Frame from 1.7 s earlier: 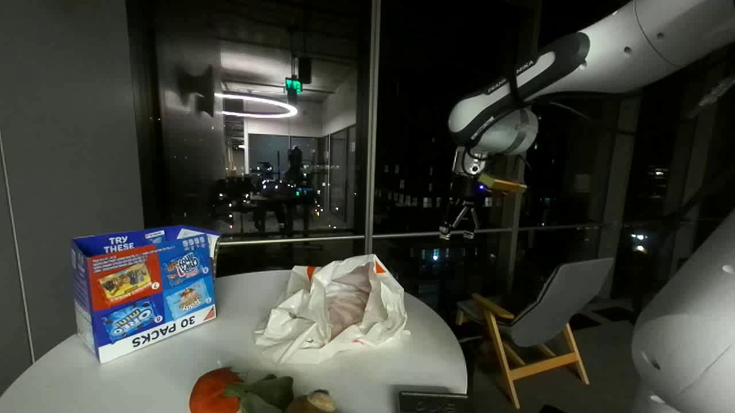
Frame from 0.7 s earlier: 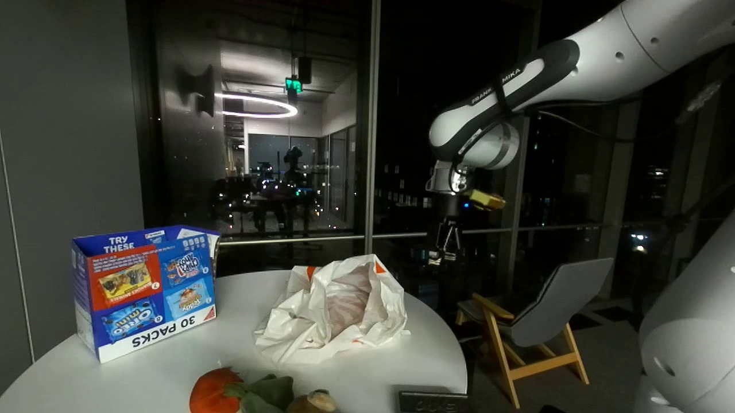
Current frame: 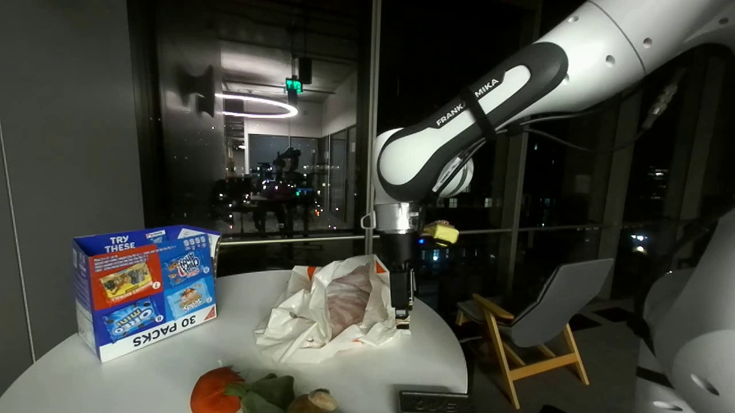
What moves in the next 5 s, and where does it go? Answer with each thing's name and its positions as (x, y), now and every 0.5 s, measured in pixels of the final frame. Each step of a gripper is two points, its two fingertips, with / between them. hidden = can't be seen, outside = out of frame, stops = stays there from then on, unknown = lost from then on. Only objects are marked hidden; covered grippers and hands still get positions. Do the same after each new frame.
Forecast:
gripper: (407, 308)/(404, 326) (388, 338)/(388, 362) (378, 364)/(383, 397) (379, 385)/outside (373, 405)/outside outside outside (340, 408)/outside (343, 408)/outside (343, 403)/outside (353, 405)/(356, 410)

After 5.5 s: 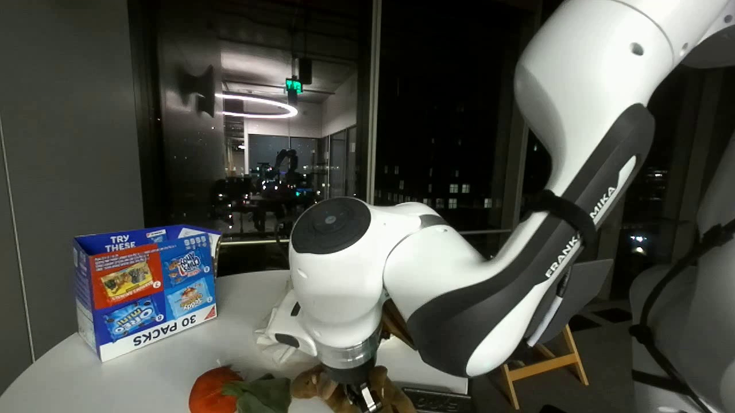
brown plush animal: (355, 395) (382, 342) (405, 328) (379, 313) (367, 311) (364, 310) (362, 309) (360, 309) (359, 309) (359, 309) hidden
gripper: (351, 392)/(354, 396) (375, 327)/(376, 330) (393, 312)/(393, 315) (369, 296)/(370, 299) (361, 296)/(361, 298) (346, 290)/(346, 294) (349, 281)/(350, 283) (343, 290)/(348, 311) (338, 305)/(349, 337) (321, 344)/(344, 377) (263, 379)/outside

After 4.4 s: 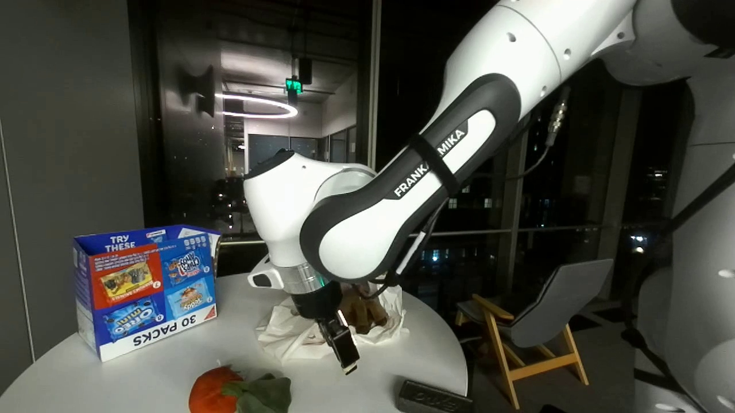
red plush vegetable with green leaves: (235, 395) (235, 395) (235, 395) (235, 395) (246, 395) (252, 390) (287, 359) (323, 327) (353, 318) (382, 309) (372, 305)
gripper: (329, 334)/(350, 366) (273, 377)/outside (247, 383)/outside (234, 360)/(250, 404) (236, 383)/outside (246, 389)/(250, 402) (261, 374)/(262, 381) (323, 321)/(322, 328) (372, 314)/(371, 320) (384, 299)/(382, 305) (368, 298)/(367, 303)

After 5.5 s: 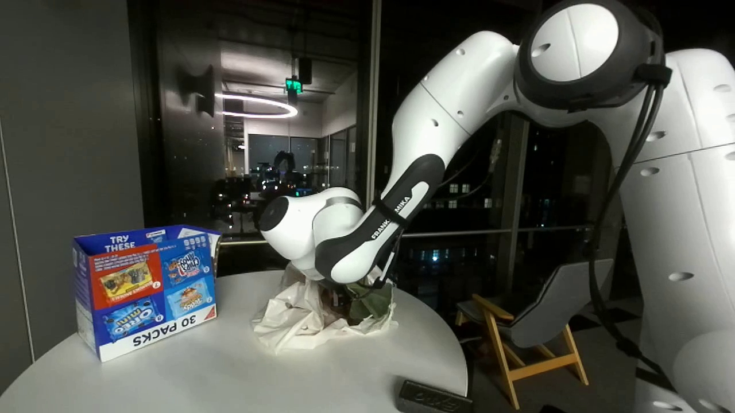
red plush vegetable with green leaves: (361, 302) (349, 304) (346, 304) (342, 304) (341, 304) (338, 303) (330, 302) stops
gripper: (356, 291)/(355, 296) (333, 294)/(332, 299) (343, 276)/(343, 281) (331, 288)/(331, 293) (333, 286)/(333, 299) (335, 287)/(336, 317) (333, 293)/(335, 321) (352, 305)/(351, 326) (378, 359)/(366, 381) (380, 364)/(369, 386) (390, 362)/(381, 388)

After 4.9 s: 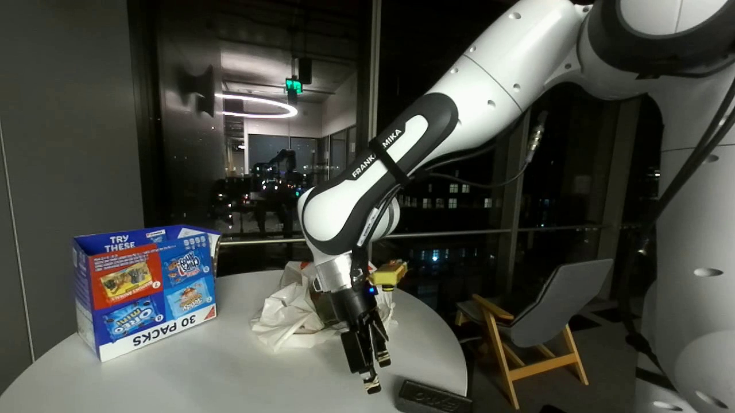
black whiteboard eraser: (434, 400) (437, 400) (441, 399) (441, 395) (431, 380) (409, 344) (380, 311) (370, 306) (364, 291) (355, 291) (353, 294)
gripper: (386, 363)/(377, 388) (409, 366)/(400, 393) (426, 376)/(419, 407) (428, 385)/(424, 406) (416, 370)/(416, 396) (389, 329)/(387, 356) (361, 283)/(357, 307) (355, 293)/(351, 315) (353, 277)/(349, 298) (342, 278)/(339, 300) (333, 282)/(327, 302)

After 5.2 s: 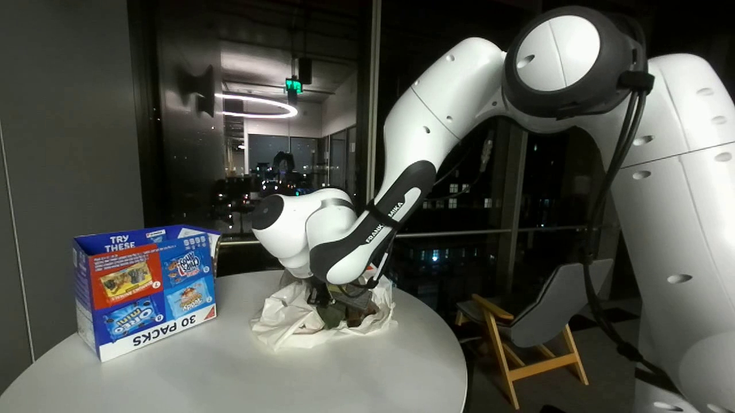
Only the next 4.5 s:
black whiteboard eraser: (353, 295) (348, 287) hidden hidden hidden hidden (335, 287) stops
gripper: (337, 279)/(331, 299) (330, 268)/(326, 289) (340, 263)/(337, 284) (352, 258)/(350, 284) (353, 264)/(349, 295) (350, 268)/(345, 300) (346, 265)/(339, 298) (349, 275)/(341, 309) (349, 299)/(343, 334) (376, 300)/(370, 334)

